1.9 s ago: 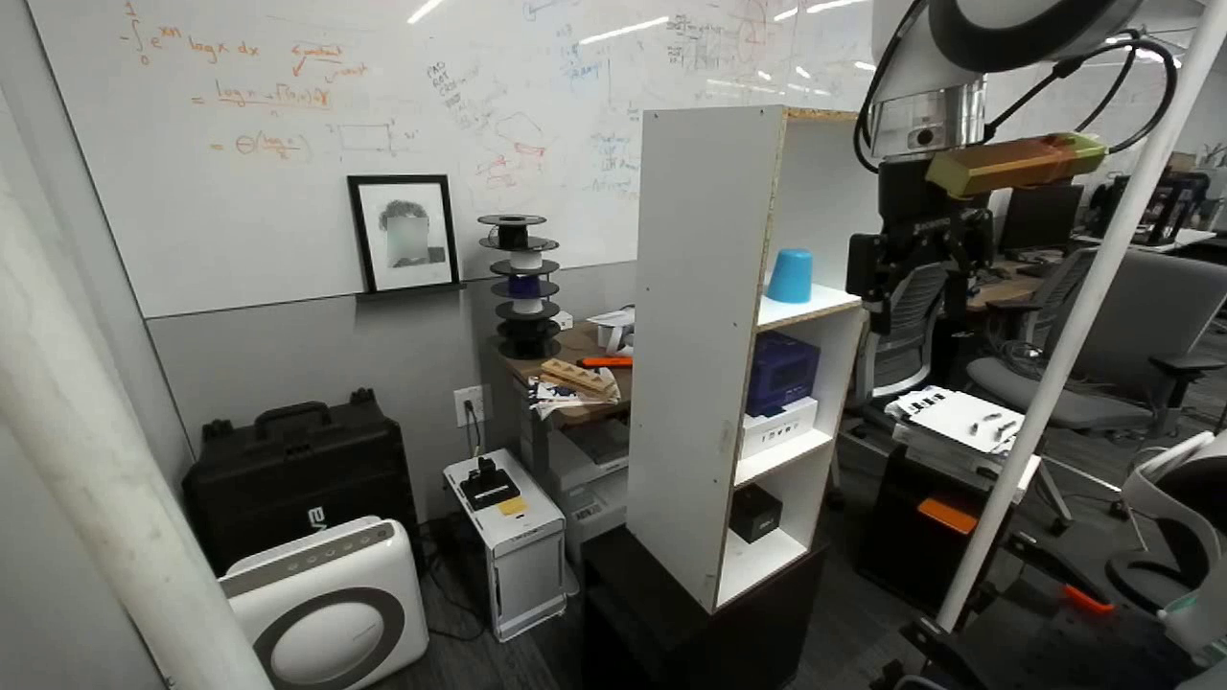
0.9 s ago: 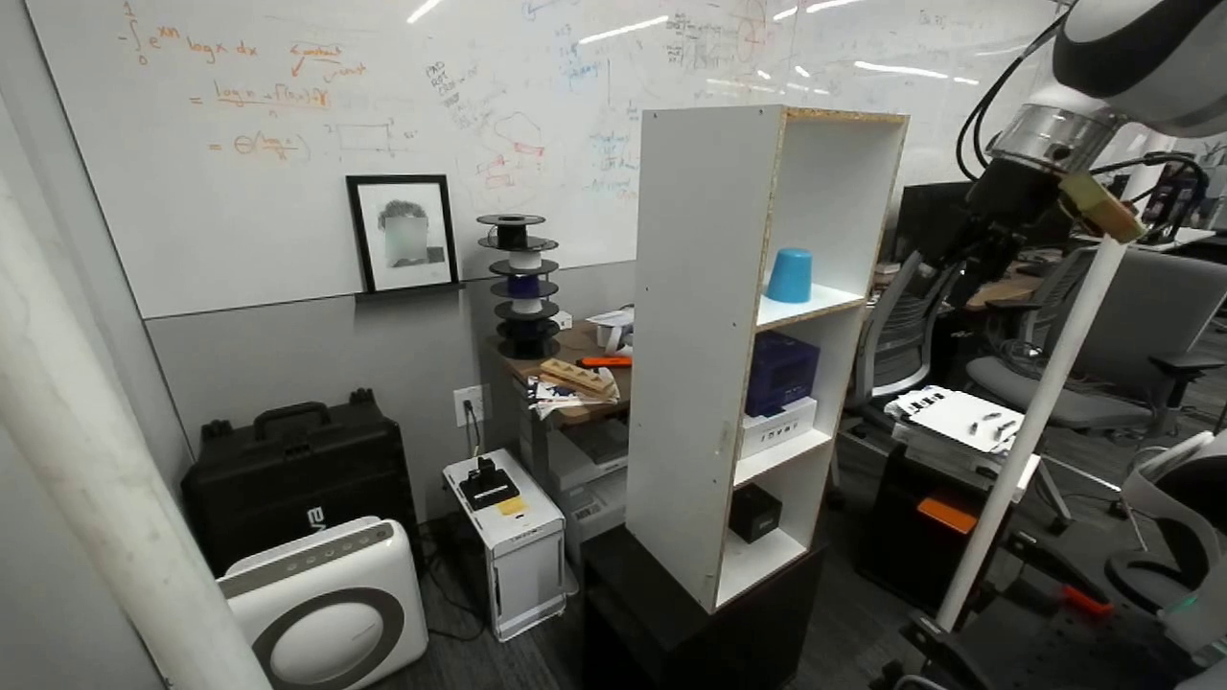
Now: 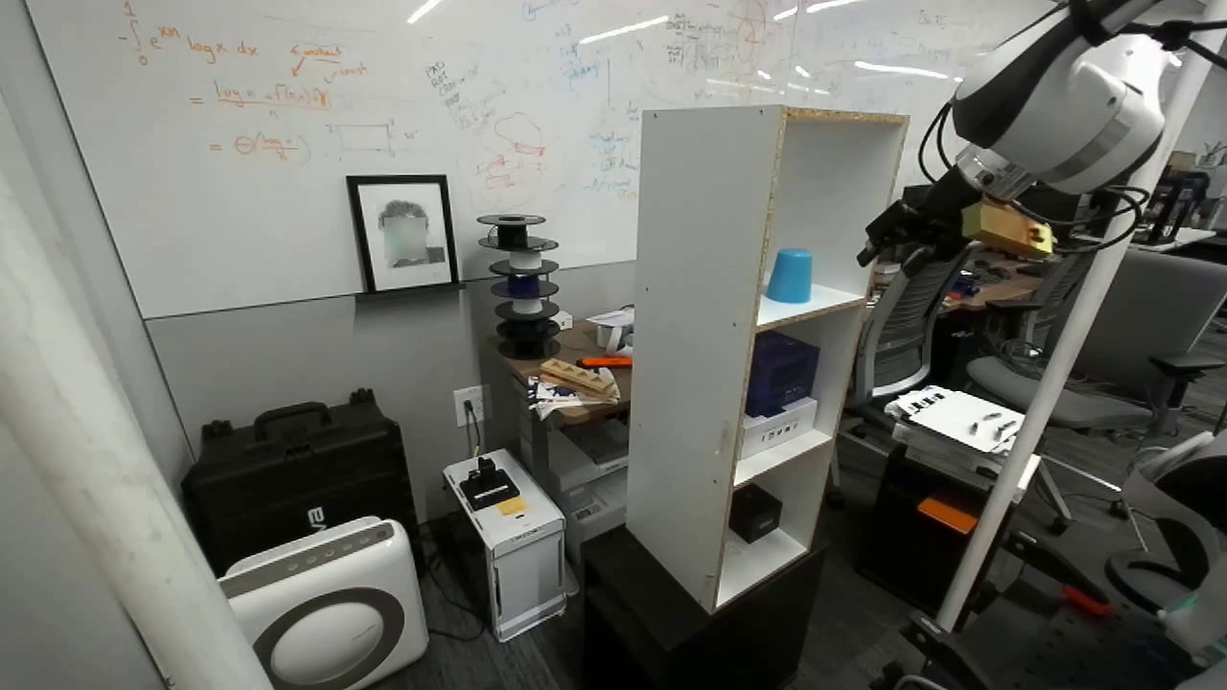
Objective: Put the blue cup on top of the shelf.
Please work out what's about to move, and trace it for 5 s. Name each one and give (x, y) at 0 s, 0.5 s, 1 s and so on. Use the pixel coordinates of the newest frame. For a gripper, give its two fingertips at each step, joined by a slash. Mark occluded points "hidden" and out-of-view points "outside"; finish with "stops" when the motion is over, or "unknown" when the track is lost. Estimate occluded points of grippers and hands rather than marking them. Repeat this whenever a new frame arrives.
gripper: (904, 275)/(862, 265) (862, 257)/(821, 243) (836, 273)/(796, 259) (814, 288)/(780, 276) (811, 285)/(783, 277) (804, 300)/(793, 296) (818, 310)/(796, 304) (859, 294)/(815, 300) (857, 227)/(810, 231) (845, 218)/(799, 214) (848, 247)/(802, 240)

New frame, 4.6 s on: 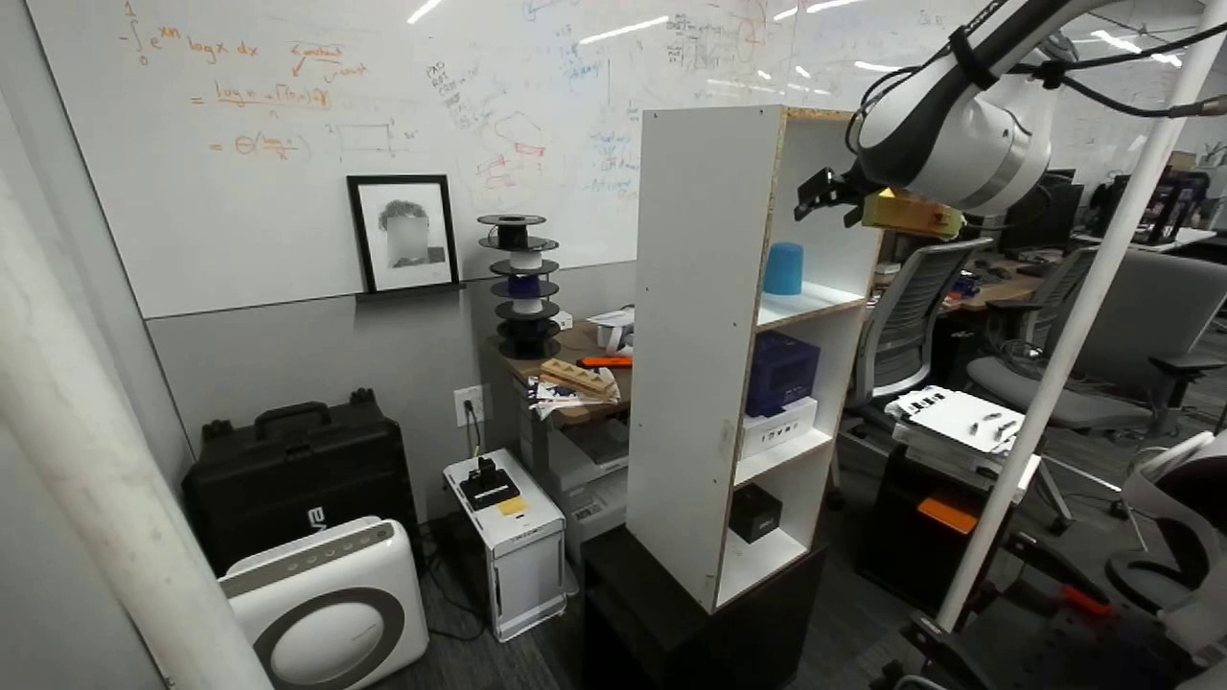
gripper: (842, 223)/(796, 218) (854, 253)/(808, 244) (877, 271)/(831, 261) (866, 288)/(821, 275) (868, 287)/(827, 273) (855, 288)/(817, 274) (869, 298)/(830, 282) (875, 299)/(835, 281) (868, 283)/(828, 275) (845, 264)/(806, 262) (823, 258)/(785, 257)

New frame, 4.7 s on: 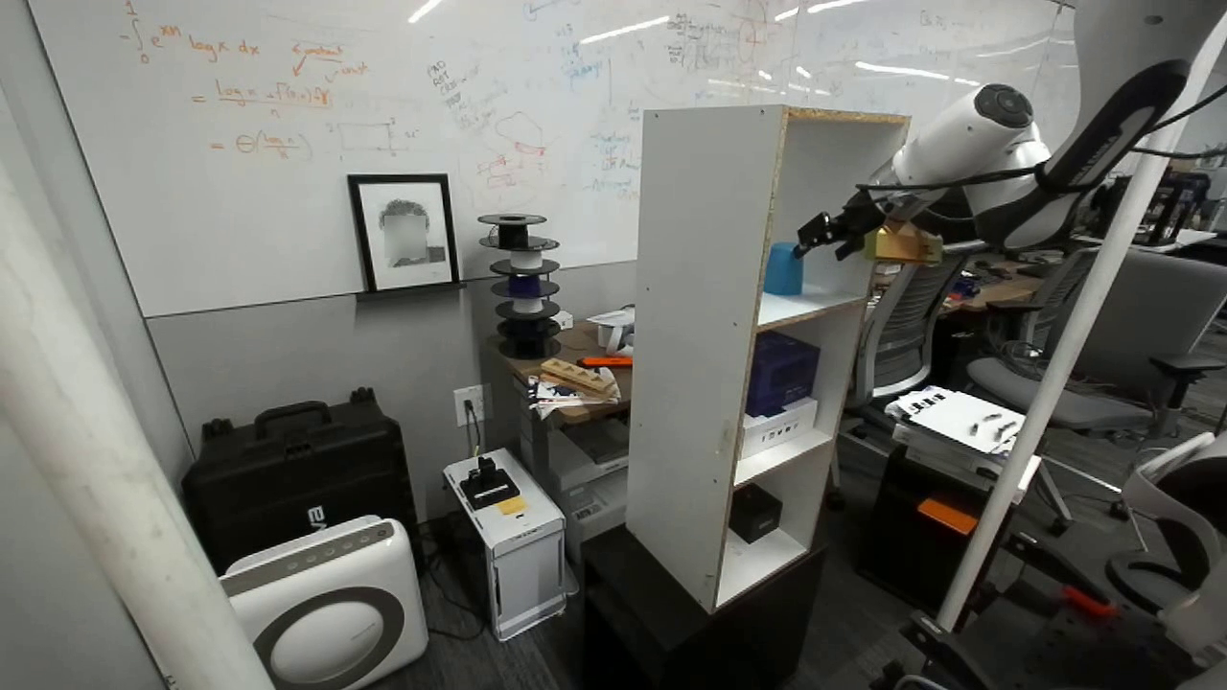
blue cup: (782, 268) (778, 268) (773, 267) (771, 267) (804, 281) (837, 294) (874, 284) (909, 179) (924, 97) (931, 29) (897, 69)
gripper: (835, 259)/(796, 258) (811, 255)/(774, 254) (795, 262)/(759, 258) (779, 265)/(752, 259) (799, 276)/(770, 266) (848, 288)/(814, 278) (893, 293)/(855, 279) (929, 185)/(893, 162) (961, 82)/(928, 49) (947, 42)/(918, 4) (915, 86)/(889, 51)

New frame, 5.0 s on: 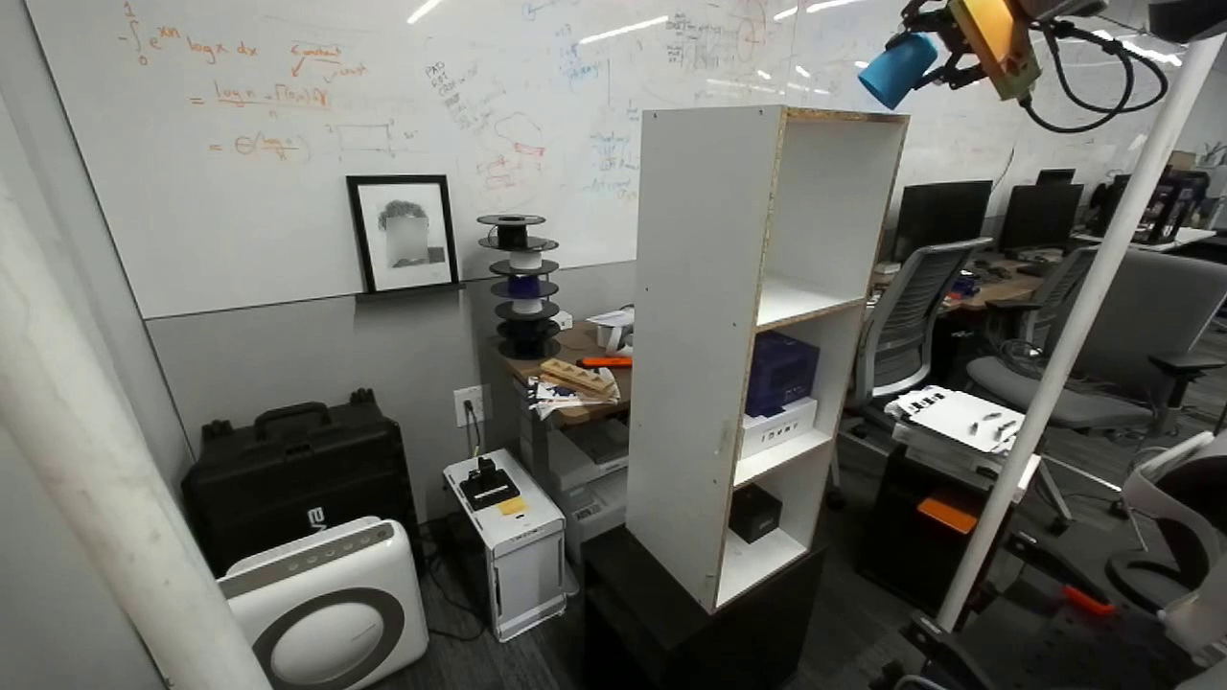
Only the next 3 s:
blue cup: (897, 69) (904, 66) (877, 45) (860, 66) (852, 78) stops
gripper: (915, 86)/(889, 51) (926, 82)/(900, 48) (893, 61)/(869, 26) (875, 79)/(852, 44) (871, 103)/(842, 61) stops

